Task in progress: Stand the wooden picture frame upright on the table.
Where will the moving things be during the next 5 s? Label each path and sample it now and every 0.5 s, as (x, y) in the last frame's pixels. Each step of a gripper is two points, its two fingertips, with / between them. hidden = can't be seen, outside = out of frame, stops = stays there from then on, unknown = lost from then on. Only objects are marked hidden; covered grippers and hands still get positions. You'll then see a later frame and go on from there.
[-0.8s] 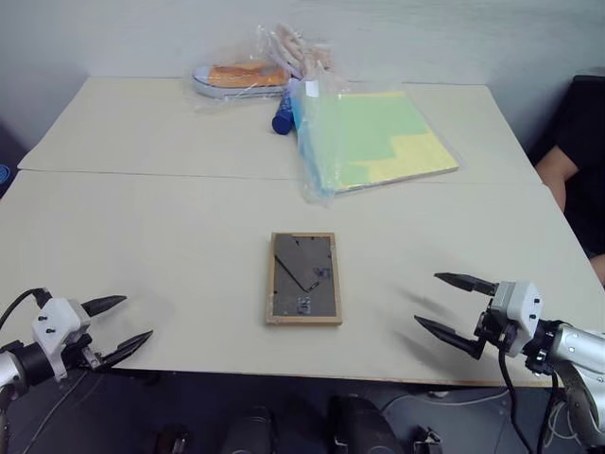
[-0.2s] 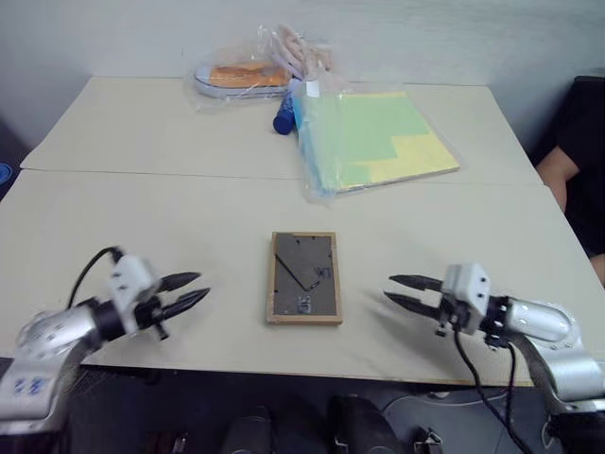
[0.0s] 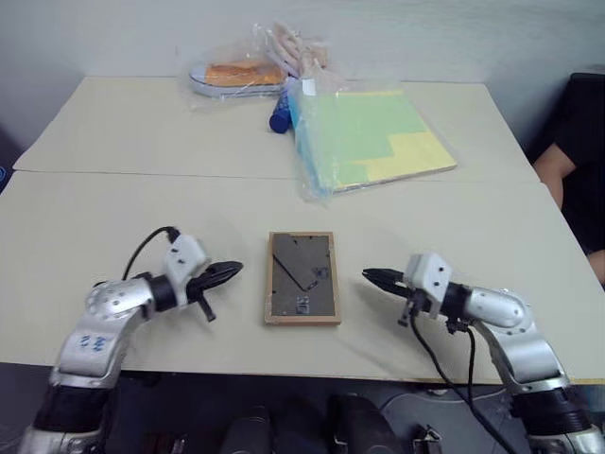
wooden picture frame: (303, 278) (309, 277) (315, 277) (320, 277) (320, 272) (313, 261) (307, 251) (304, 252) (303, 258) (302, 264) (306, 254)
left gripper: (243, 265)/(241, 269) (255, 273)/(257, 277) (272, 282)/(271, 286) (295, 288)/(288, 292) (309, 289)/(303, 293) (309, 287)/(304, 292) (308, 286)/(304, 291) (308, 288)/(304, 292) (306, 291)/(301, 294) (304, 294)/(299, 297) (253, 249)/(249, 259)
right gripper: (363, 270)/(362, 274) (358, 277)/(358, 280) (358, 288)/(358, 290) (357, 293)/(357, 295) (348, 283)/(348, 293) (328, 263)/(327, 290) (308, 242)/(306, 287) (314, 239)/(307, 284) (319, 238)/(315, 271) (325, 236)/(323, 258) (330, 230)/(330, 254)

